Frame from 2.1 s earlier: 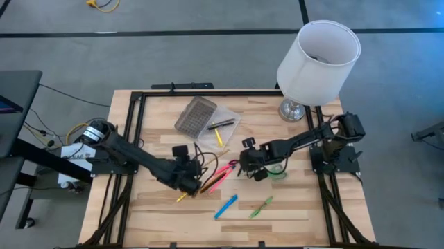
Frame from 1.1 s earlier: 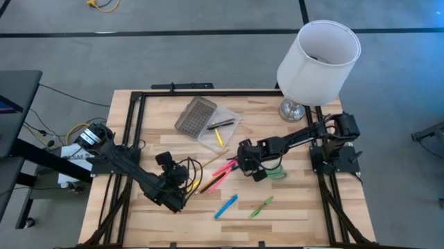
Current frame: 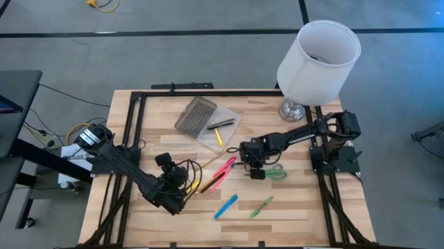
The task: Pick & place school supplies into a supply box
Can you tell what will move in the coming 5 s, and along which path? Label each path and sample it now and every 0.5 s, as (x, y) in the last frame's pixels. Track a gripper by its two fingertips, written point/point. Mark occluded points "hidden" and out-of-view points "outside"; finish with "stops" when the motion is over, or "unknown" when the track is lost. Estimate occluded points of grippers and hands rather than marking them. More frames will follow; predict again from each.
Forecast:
black pen: (246, 163) (246, 163) (246, 163) (246, 163) (246, 163) (246, 163) (246, 163) (246, 163) (247, 161) (242, 150) (232, 134)
robot's right gripper: (253, 164)/(253, 162) (253, 163)/(253, 163) (253, 164)/(253, 163) (253, 164)/(253, 163) (253, 164)/(253, 163) (253, 164)/(253, 163) (253, 164)/(252, 163) (252, 164)/(252, 163) (253, 162)/(252, 162) (251, 152)/(251, 151) (230, 131)/(230, 130)

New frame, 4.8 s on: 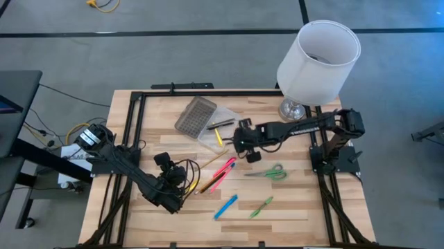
black pen: (237, 140) (224, 126) (224, 128) (223, 131) stops
robot's left gripper: (178, 162)/(181, 168) (178, 162)/(181, 168) (178, 162)/(181, 168) (179, 164)/(182, 169) (186, 179)/(188, 185) (191, 184)/(194, 190) (190, 184)/(193, 189) (188, 186)/(191, 191) (187, 188)/(189, 192) (182, 186)/(183, 187) (182, 184)/(182, 186)
robot's right gripper: (241, 141)/(241, 140) (224, 126)/(223, 125) (223, 125)/(223, 123) (223, 126)/(222, 121) (225, 149)/(223, 143) (237, 161)/(235, 155) (246, 164)/(244, 159) stops

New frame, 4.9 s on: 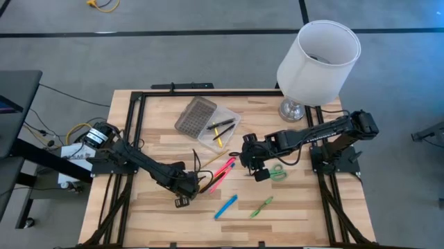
yellow pen: (194, 189) (194, 189) (194, 189) (194, 189) (194, 189) (194, 189) (195, 184) (200, 169) (209, 146) (218, 122) (219, 125)
robot's left gripper: (182, 184)/(182, 186) (185, 183)/(185, 185) (185, 184)/(185, 186) (185, 185)/(185, 186) (184, 184)/(184, 186) (184, 184)/(184, 186) (186, 185)/(186, 186) (186, 173)/(187, 173) (200, 145)/(200, 146) (221, 121)/(222, 122) (218, 123)/(219, 124)
robot's right gripper: (246, 164)/(244, 159) (260, 165)/(260, 159) (262, 163)/(262, 158) (261, 162)/(261, 157) (260, 162)/(260, 157) (260, 162)/(260, 157) (260, 162)/(260, 157) (259, 162)/(258, 157) (257, 162)/(257, 157) stops

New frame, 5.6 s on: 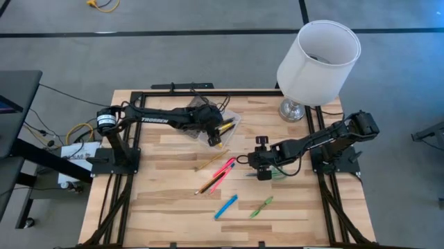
robot's left gripper: (217, 124)/(220, 130) (210, 143)/(211, 150) (205, 160)/(206, 167) (207, 160)/(209, 167) (207, 158)/(209, 166) (207, 158)/(209, 165) (205, 158)/(207, 165) (200, 159)/(202, 166) (197, 162)/(199, 169) stops
robot's right gripper: (253, 161)/(253, 155) (251, 170)/(250, 165) (263, 196)/(261, 190) (262, 208)/(260, 202) (262, 211)/(260, 205) (262, 210)/(259, 205) (260, 198)/(260, 197) (261, 193)/(261, 191) (261, 186)/(261, 185) stops

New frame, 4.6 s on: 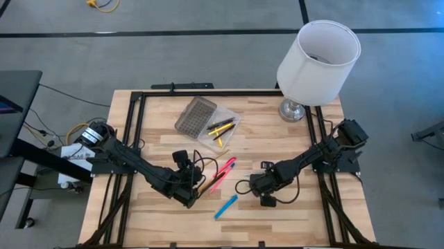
robot's left gripper: (197, 163)/(199, 170) (197, 163)/(199, 170) (193, 161)/(196, 168) (191, 163)/(193, 171) (186, 168)/(189, 175) (182, 167)/(185, 174) (177, 163)/(181, 170) (177, 163)/(181, 169) (188, 165)/(191, 172) (202, 164)/(204, 171) (210, 154)/(212, 161)
robot's right gripper: (260, 186)/(260, 185) (260, 186)/(260, 185) (259, 186)/(259, 185) (249, 178)/(249, 178) (230, 144)/(229, 144) (222, 125)/(222, 124) (221, 122)/(221, 121) (221, 125)/(221, 120) (219, 142)/(218, 137) (238, 165)/(236, 159) (252, 183)/(250, 177)

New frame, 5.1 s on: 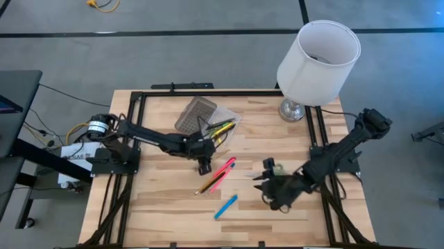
yellow wooden pencil: (212, 160) (212, 160) (212, 160) (212, 160) (210, 160) (206, 163) (201, 167) hidden hidden hidden hidden
robot's left gripper: (210, 152)/(211, 158) (210, 153)/(211, 160) (210, 157)/(211, 163) (207, 159)/(208, 163) (206, 164)/(206, 164) (200, 170)/(200, 171) (182, 180)/(182, 181) stops
robot's right gripper: (254, 186)/(253, 180) (263, 191)/(263, 186) (264, 192)/(264, 186) (264, 189)/(264, 183) (262, 186)/(262, 180) stops

